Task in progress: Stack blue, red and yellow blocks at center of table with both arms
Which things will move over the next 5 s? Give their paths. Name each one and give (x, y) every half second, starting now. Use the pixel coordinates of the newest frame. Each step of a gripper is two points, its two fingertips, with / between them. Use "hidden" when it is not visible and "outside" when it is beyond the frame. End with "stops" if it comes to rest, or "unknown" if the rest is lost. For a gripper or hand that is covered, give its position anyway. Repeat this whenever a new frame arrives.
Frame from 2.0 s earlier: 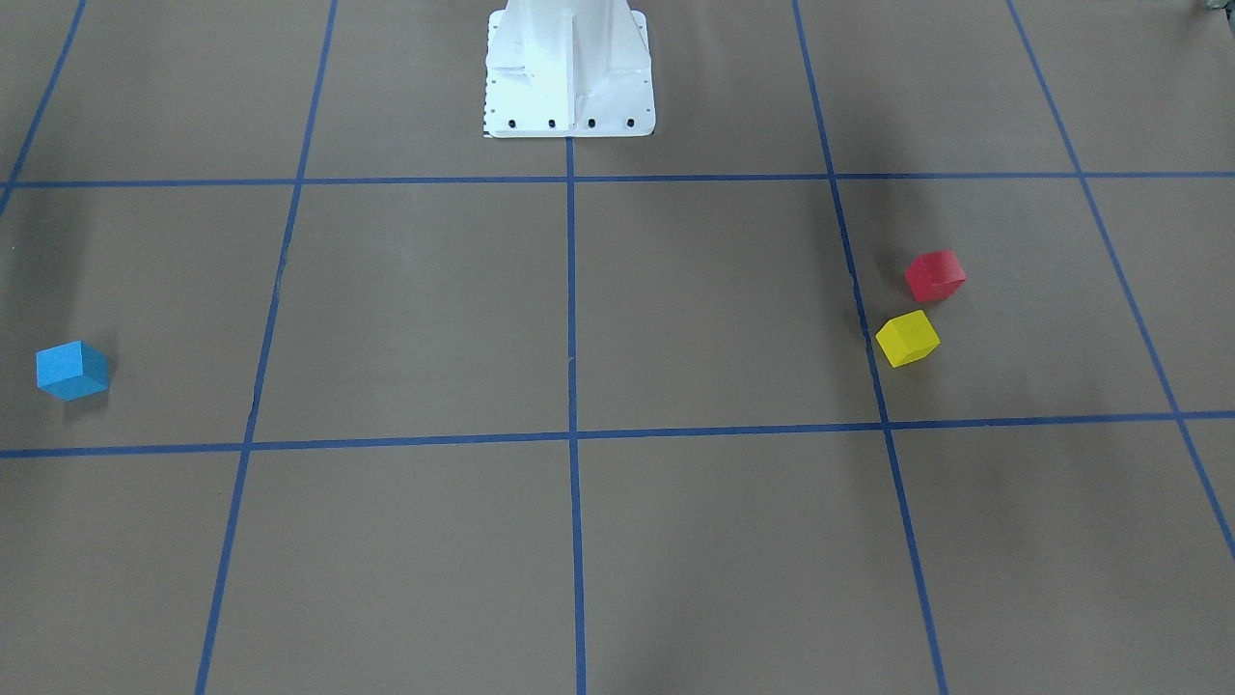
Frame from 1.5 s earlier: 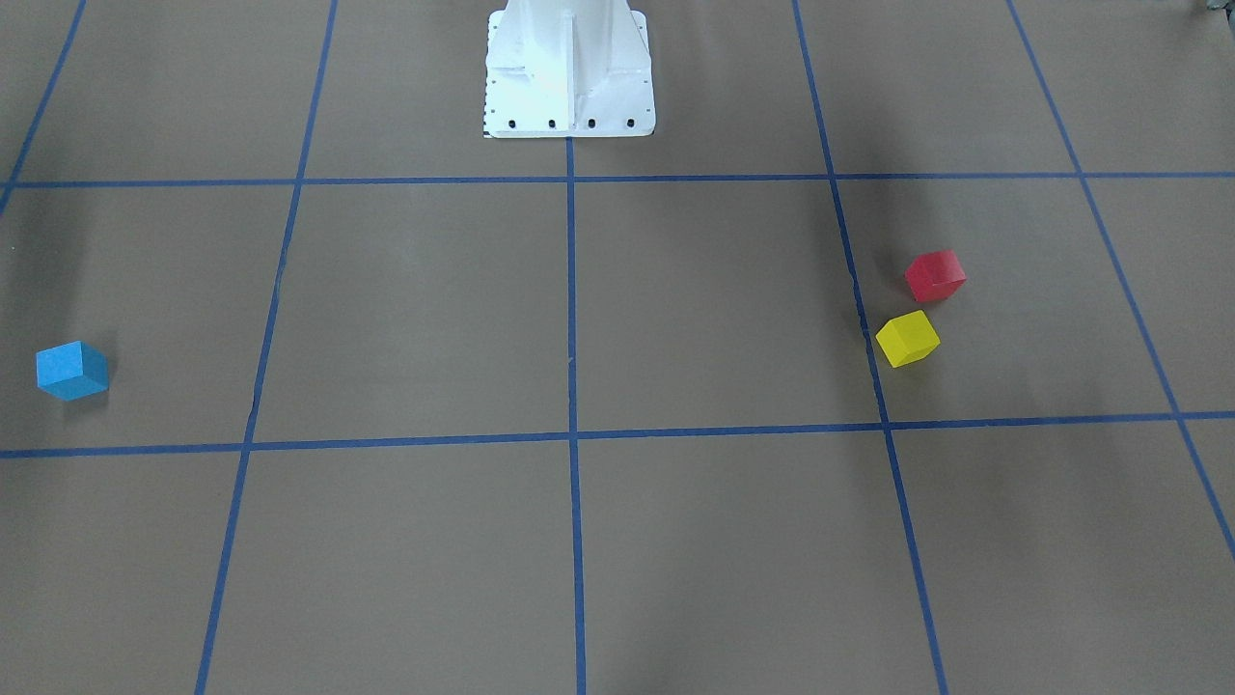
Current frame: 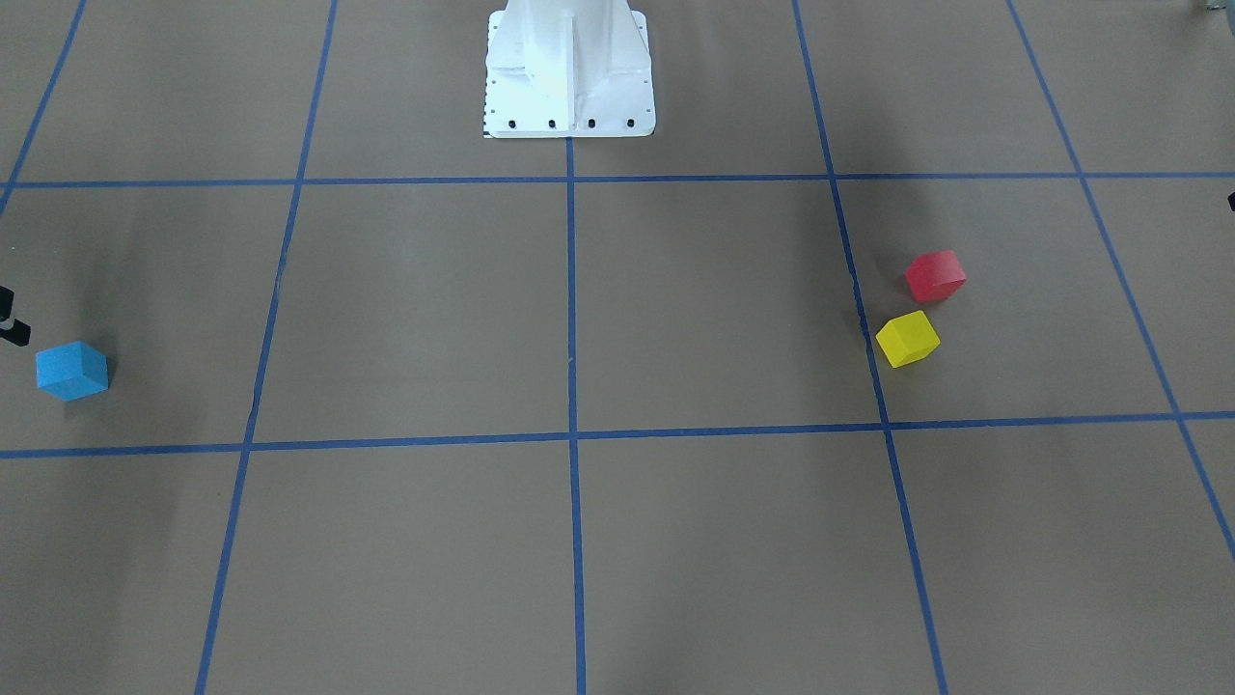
blue block: (73, 371) (73, 371) (74, 371) (80, 377) (87, 382) (166, 382) (354, 350) (492, 328) (530, 334) (568, 340) (575, 340)
robot's right gripper: (25, 340)/outside (74, 363)/outside (101, 361)/(23, 380) (104, 371)/(33, 390) (108, 385)/(64, 398) (172, 405)/(122, 418) (391, 369)/(343, 373) (550, 343)/(509, 340) (574, 341)/(534, 339) (591, 348)/(552, 344) (613, 351)/(546, 345)

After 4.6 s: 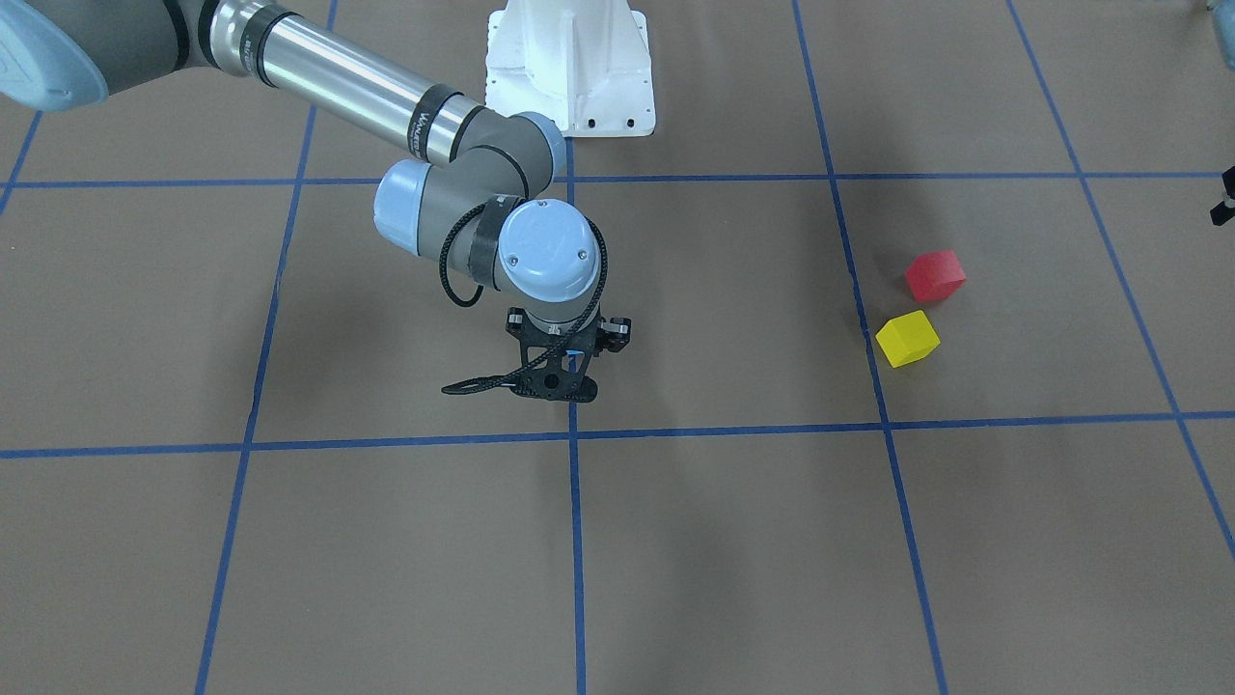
red block: (936, 276) (936, 276) (936, 276) (936, 276) (936, 276) (936, 276) (937, 274) (939, 269) (941, 263) (912, 248) (863, 228)
robot's left gripper: outside/(1218, 221) outside/(1219, 224) outside/(1184, 232) (1117, 242)/(1051, 244) (994, 250)/(935, 259) (964, 247)/(905, 257) (966, 251)/(907, 261) (964, 259)/(908, 268) (950, 266)/(914, 271) (961, 223)/(926, 227) (901, 214)/(862, 222)
robot's right gripper: (594, 348)/(554, 345) (616, 350)/(548, 345) (595, 354)/(520, 347) (467, 385)/(388, 387) (328, 403)/(245, 418) (309, 405)/(226, 420) stops

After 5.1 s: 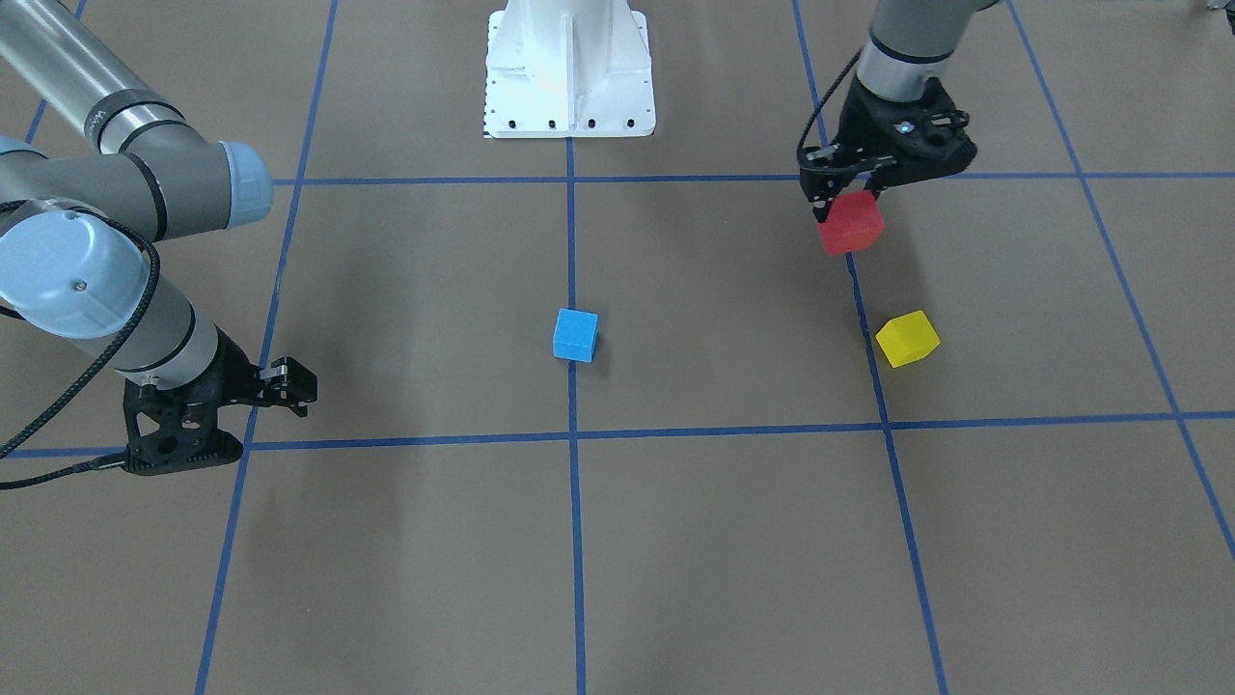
red block: (849, 222) (754, 243) (659, 265) (590, 284) (583, 296) (579, 307) (578, 318) (577, 329) stops
robot's left gripper: (864, 212)/(823, 221) (713, 232)/(672, 243) (636, 256)/(594, 262) (606, 283)/(564, 282) (601, 298)/(560, 293) (602, 305)/(562, 299) (598, 316)/(558, 311) (598, 325)/(558, 320) (608, 325)/(549, 317) (645, 299)/(572, 289) (832, 253)/(757, 244)
robot's right gripper: (302, 409)/(220, 422) (297, 410)/(215, 423) (236, 431)/(147, 446) (117, 451)/(20, 466) (12, 455)/outside outside outside outside outside outside outside

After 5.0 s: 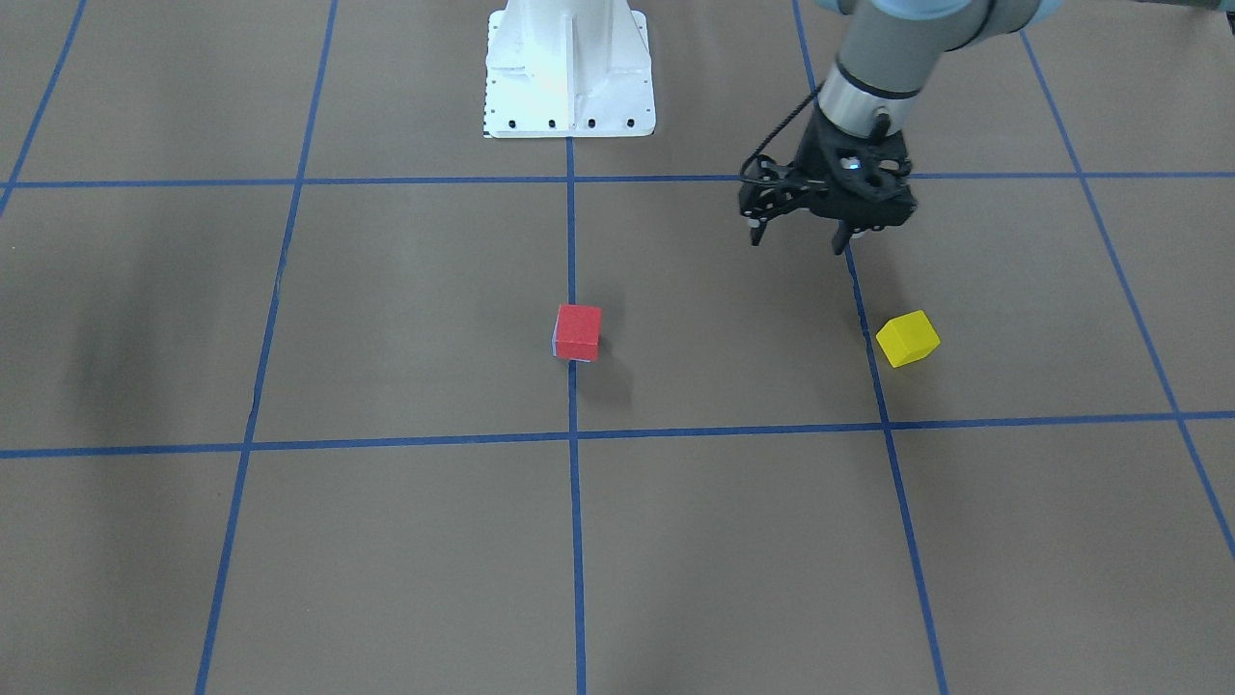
yellow block: (907, 338) (907, 338) (907, 338) (907, 338) (910, 339) (912, 337) (898, 316) (831, 275) (695, 287) (600, 300) (583, 315)
robot's left gripper: (834, 253)/(759, 244) (938, 263)/(869, 264) (953, 302)/(890, 310) (949, 330)/(886, 341) (948, 340)/(886, 352) (933, 340)/(883, 349) (928, 324)/(890, 327) (849, 271)/(805, 272) (690, 286)/(644, 289) (612, 309)/(567, 311) (604, 321)/(560, 321)

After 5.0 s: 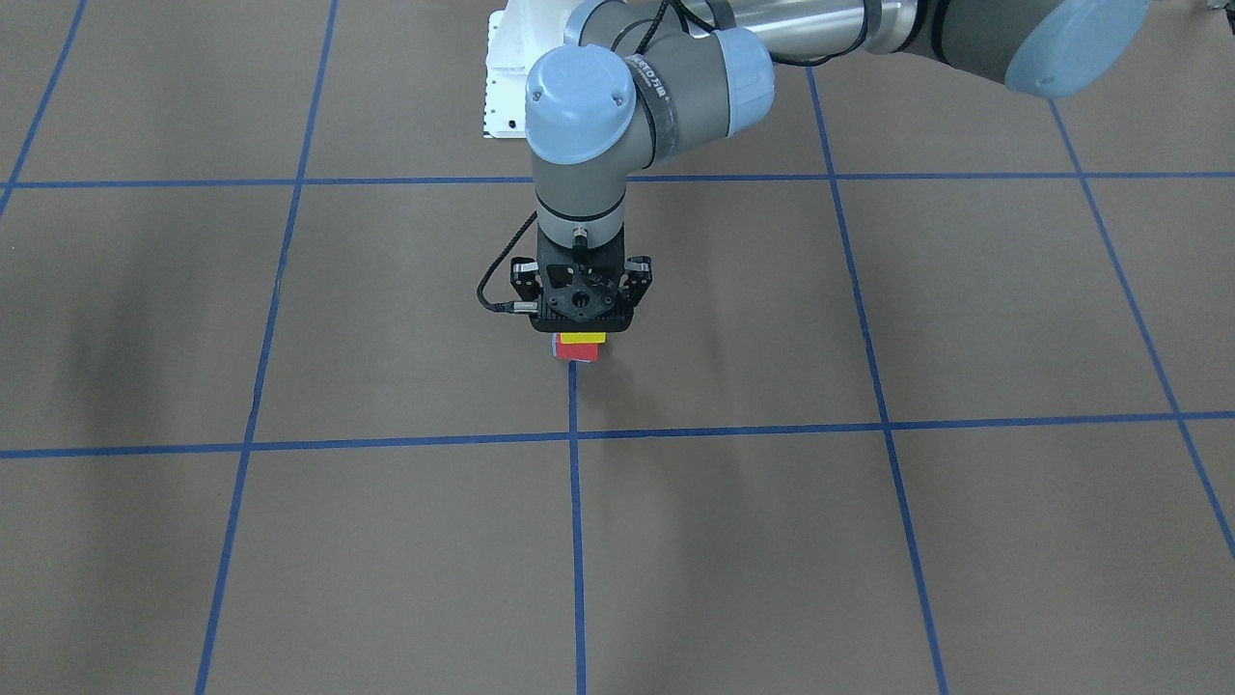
robot's left gripper: (604, 321)/(560, 321) (604, 322)/(561, 322) (600, 317)/(558, 316) (602, 315)/(556, 314) (610, 308)/(535, 305) (721, 259)/(640, 253) (1030, 229)/(941, 219) outside outside stops

